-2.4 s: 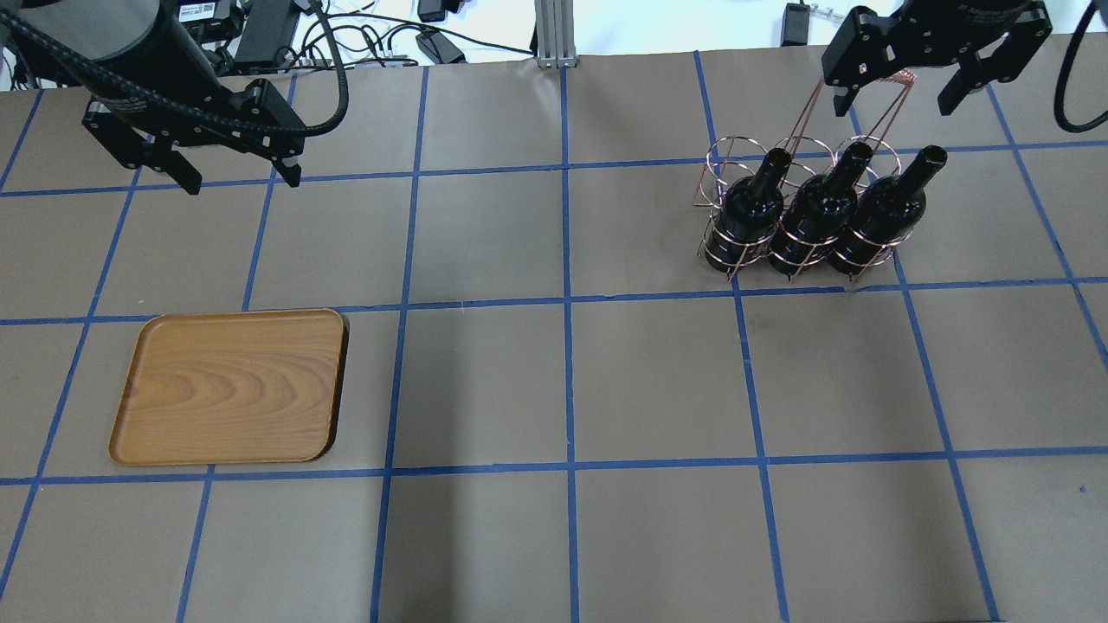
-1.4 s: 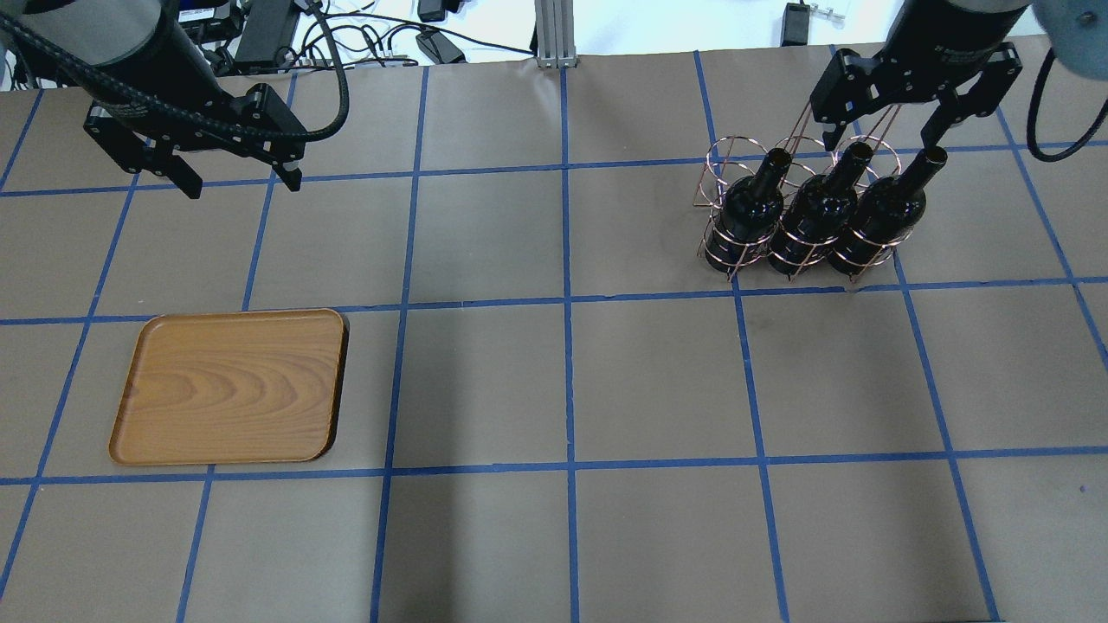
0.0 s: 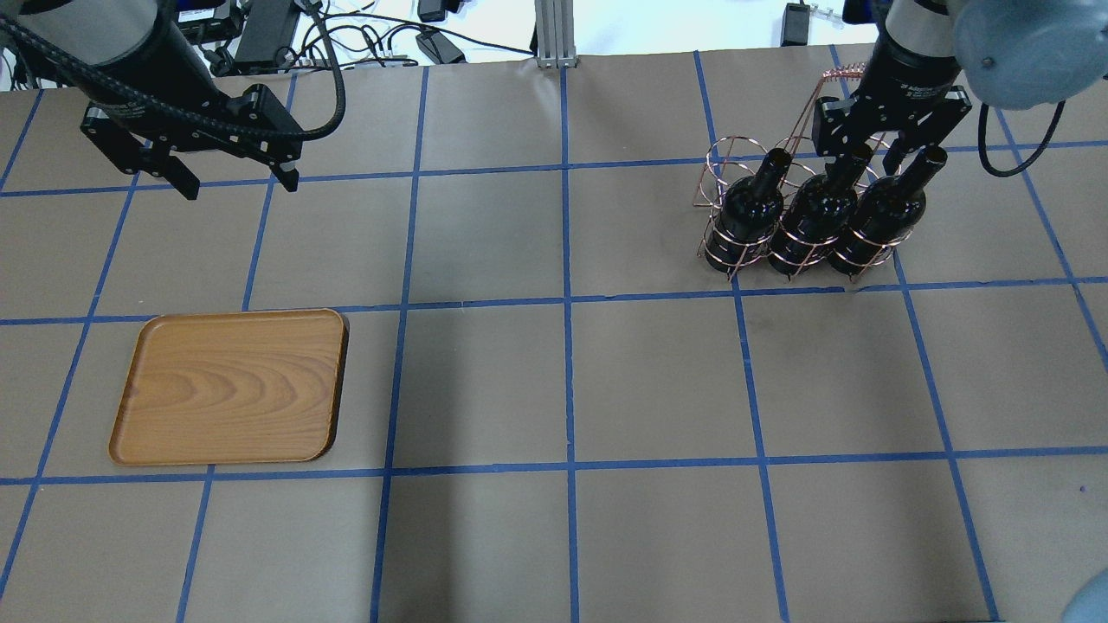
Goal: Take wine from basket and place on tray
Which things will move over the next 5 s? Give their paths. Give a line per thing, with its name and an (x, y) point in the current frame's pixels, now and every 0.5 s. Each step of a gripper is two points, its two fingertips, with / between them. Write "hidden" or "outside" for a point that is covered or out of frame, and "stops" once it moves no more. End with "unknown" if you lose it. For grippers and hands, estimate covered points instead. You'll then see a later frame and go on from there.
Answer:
dark wine bottle: (817, 213) (815, 209) (815, 208) (815, 208) (815, 208) (818, 206) (831, 189) (862, 166) (858, 227) (782, 289) (678, 318)
robot's right gripper: (843, 171)/(879, 168) (861, 161)/(870, 160) (844, 163)/(883, 160) (825, 148)/(894, 144) (826, 146)/(882, 143) (839, 147)/(867, 146) (853, 125)/(883, 124) (896, 82)/(931, 80) (893, 134)/(929, 133) (792, 250)/(827, 253) (638, 258)/(668, 267)

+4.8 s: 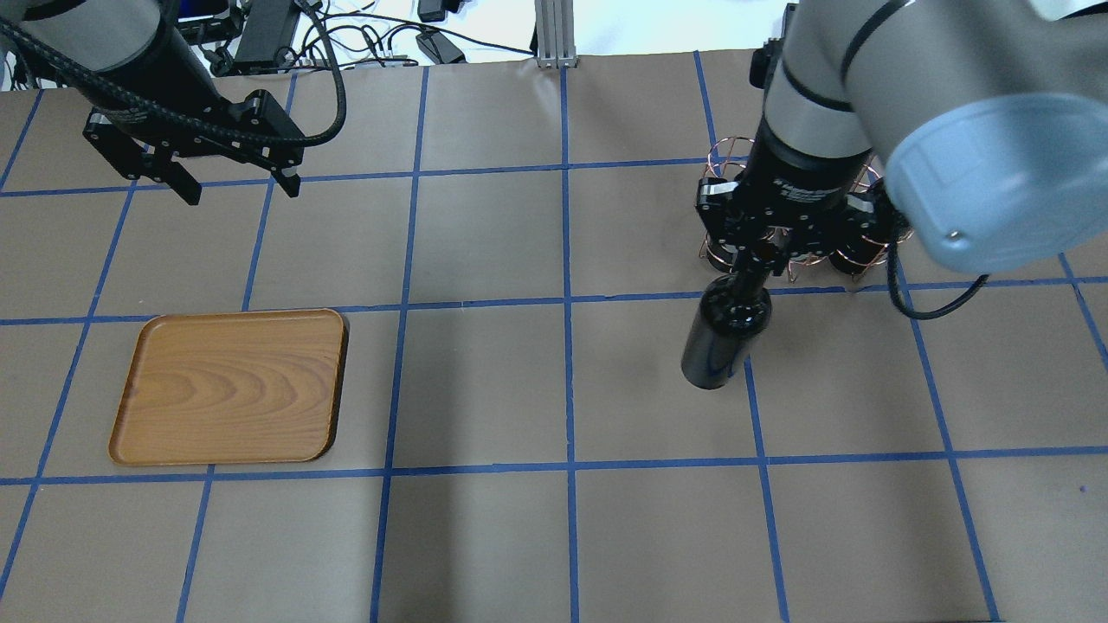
dark wine bottle: (729, 325) (604, 307) (521, 309) hidden hidden hidden (504, 327) stops
robot's left gripper: (200, 197)/(292, 190) (200, 198)/(292, 191) (201, 200)/(292, 193) (195, 200)/(288, 194) (193, 199)/(285, 193) (193, 199)/(285, 193) (200, 199)/(291, 194) (202, 203)/(294, 198) (217, 210)/(307, 203) (300, 235)/(390, 228) (353, 259)/(442, 252)
robot's right gripper: (703, 262)/(735, 268) (567, 249)/(595, 260) (500, 253)/(527, 263) (486, 282)/(513, 290) (480, 289)/(521, 300) (483, 234)/(562, 254) (662, 139)/(753, 149) (806, 143)/(903, 142) (820, 138)/(918, 139) (815, 147)/(914, 147) (814, 196)/(914, 197)

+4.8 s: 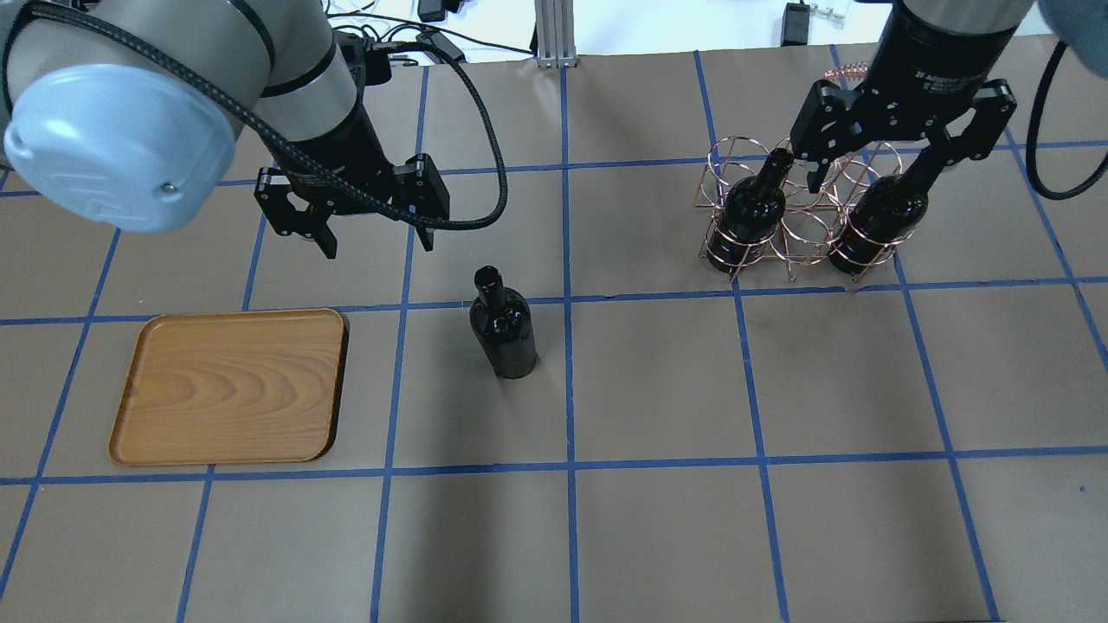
dark wine bottle: (504, 327) (504, 327) (504, 327) (504, 327) (504, 327) (492, 328) (469, 330) (446, 332) (352, 338) (254, 352) (193, 350)
robot's left gripper: (334, 251)/(423, 244) (394, 266)/(480, 258) (443, 274)/(523, 266) (455, 290)/(528, 283) (461, 303)/(523, 297) (476, 307)/(512, 303) (474, 300)/(501, 297) (429, 307)/(458, 305) (309, 307)/(339, 307) (182, 322)/(210, 322) (119, 328)/(145, 328)

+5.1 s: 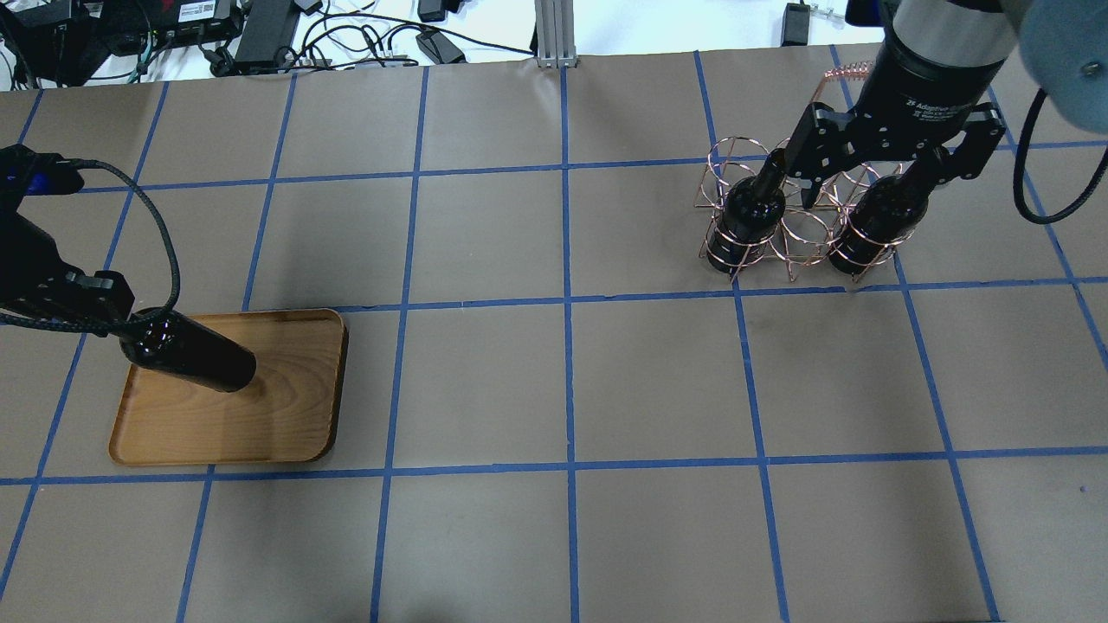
robot's left gripper: (111, 329)/(137, 329) (106, 339)/(131, 339) (109, 346)/(135, 346) (85, 337)/(135, 335) (28, 291)/(105, 286) (44, 237)/(133, 229) (135, 208)/(229, 199) (165, 227)/(258, 215) (198, 258)/(292, 246) (207, 208)/(298, 196) (215, 171)/(305, 159)

